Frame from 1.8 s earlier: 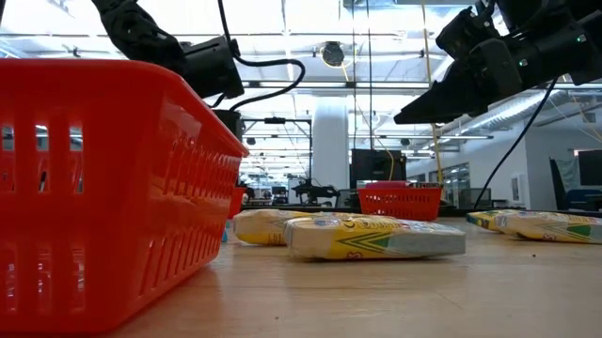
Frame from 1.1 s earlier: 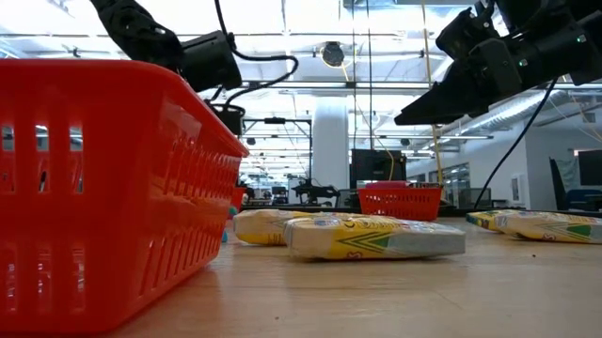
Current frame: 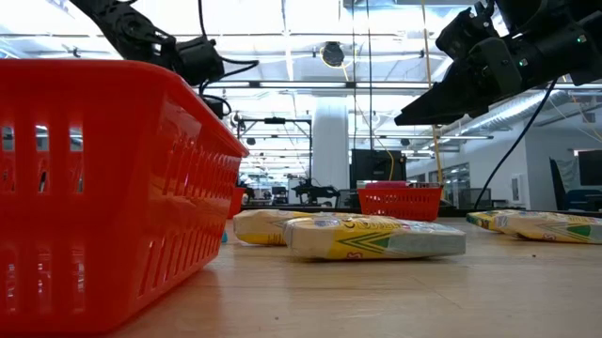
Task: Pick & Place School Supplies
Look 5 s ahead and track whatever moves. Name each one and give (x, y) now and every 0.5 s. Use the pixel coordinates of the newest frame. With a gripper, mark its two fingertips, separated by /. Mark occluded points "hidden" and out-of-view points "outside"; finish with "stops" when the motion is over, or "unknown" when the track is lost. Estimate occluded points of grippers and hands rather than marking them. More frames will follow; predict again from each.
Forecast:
robot's left gripper: (202, 167)/(204, 168) (198, 176)/(205, 178) (212, 173)/(217, 175) (218, 172)/(214, 170) (196, 208)/(190, 204) (173, 228)/(167, 225) (164, 247)/(159, 247) (164, 245)/(162, 245) (212, 195)/(212, 194) (213, 156)/(213, 156) (221, 195)/(221, 195)

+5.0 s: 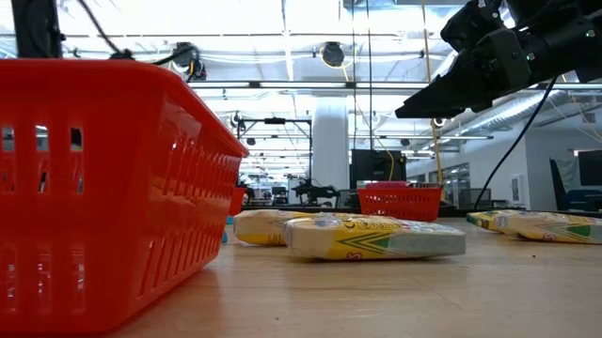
robot's left gripper: (221, 195)/(221, 195) (226, 206)/(227, 210) (216, 212)/(214, 216) (214, 230)/(213, 233) (236, 214)/(237, 215) (256, 192)/(256, 192) (255, 197)/(254, 197) (252, 195)/(251, 199) (255, 217)/(253, 224) (248, 229)/(248, 231) (262, 213)/(262, 214)

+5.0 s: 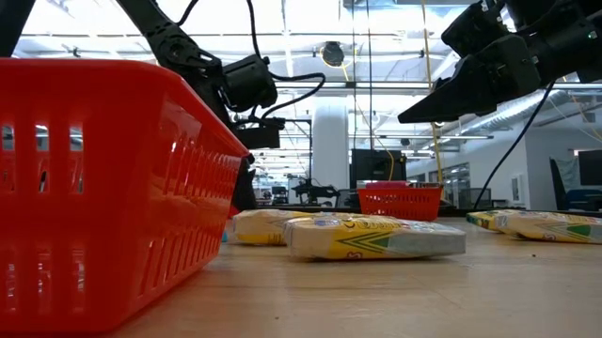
teal eraser: hidden hidden hidden hidden hidden hidden hidden hidden (408, 185) (361, 150) (314, 115)
robot's left gripper: (262, 213)/(262, 214) (268, 189)/(269, 189) (238, 175)/(238, 175) (232, 174)/(232, 174) (246, 164)/(246, 164) (248, 161)/(248, 161) (249, 159)/(250, 159) (250, 158)/(250, 158) (251, 156)/(252, 155) (262, 138)/(262, 136) (271, 129)/(271, 127)
robot's right gripper: (408, 110)/(401, 117) (410, 109)/(402, 116) (413, 110)/(404, 117) (436, 119)/(416, 134) (398, 146)/(383, 154) (442, 190)/(423, 198) (402, 252)/(393, 249) (405, 265)/(403, 263) (390, 163)/(388, 164) (316, 107)/(318, 107) (297, 86)/(300, 88)

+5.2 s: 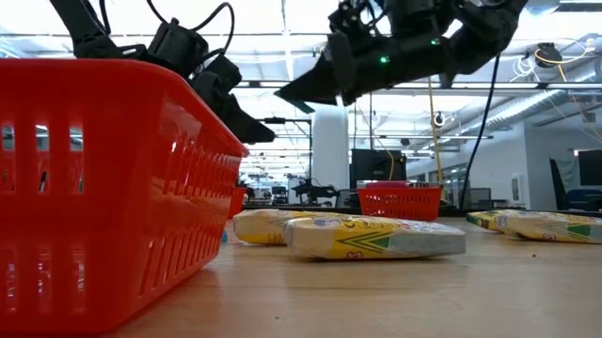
teal eraser: (295, 101) (298, 115) (296, 113) hidden hidden hidden hidden hidden hidden hidden hidden
robot's left gripper: (278, 132)/(278, 129) (282, 135)/(279, 125) (293, 124)/(293, 114) (322, 134)/(322, 126) (319, 138)/(319, 135) (316, 142)/(316, 139) (313, 147)/(313, 145) (306, 155)/(307, 153) (261, 148)/(263, 148) (214, 171)/(217, 171) (206, 181)/(213, 181)
robot's right gripper: (284, 90)/(286, 92) (287, 106)/(289, 107) (283, 96)/(285, 98) (279, 112)/(281, 114) (282, 123)/(283, 125) (281, 118)/(284, 120) (280, 116)/(286, 122) (288, 80)/(295, 89) (337, 120)/(337, 121) (350, 124)/(349, 125) (348, 118)/(347, 121)

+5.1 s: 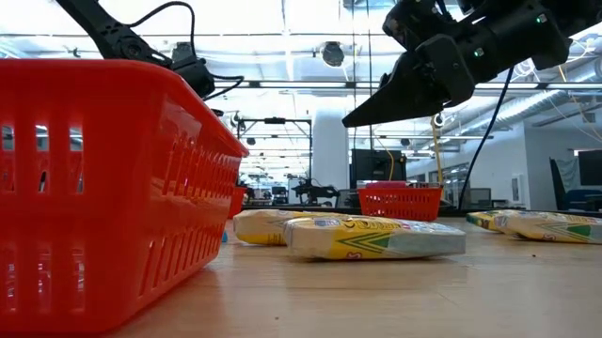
robot's left gripper: (207, 182)/(214, 181) (240, 162)/(246, 158) (257, 183)/(264, 181) (272, 198)/(279, 199) (274, 214)/(281, 218) (273, 213)/(278, 217) (275, 214)/(277, 215) (279, 197)/(280, 197) (279, 172)/(279, 172) (292, 190)/(286, 201) (306, 183)/(297, 194)

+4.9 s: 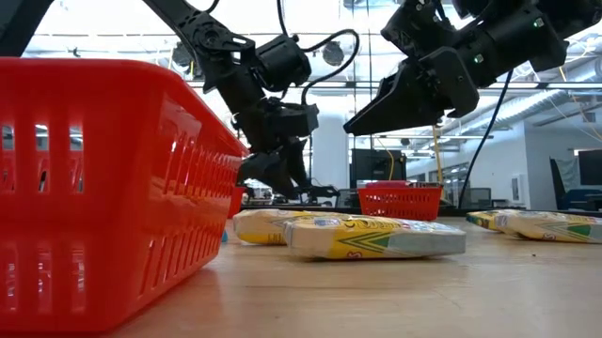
robot's left gripper: (309, 182)/(300, 193) (312, 188)/(302, 198) (314, 208)/(303, 217) (301, 217)/(301, 218) (302, 210)/(302, 210) (288, 185)/(288, 185) (293, 192)/(291, 194) (290, 209)/(285, 215) (284, 214)/(283, 216) (283, 208)/(282, 209) (278, 186)/(278, 186)

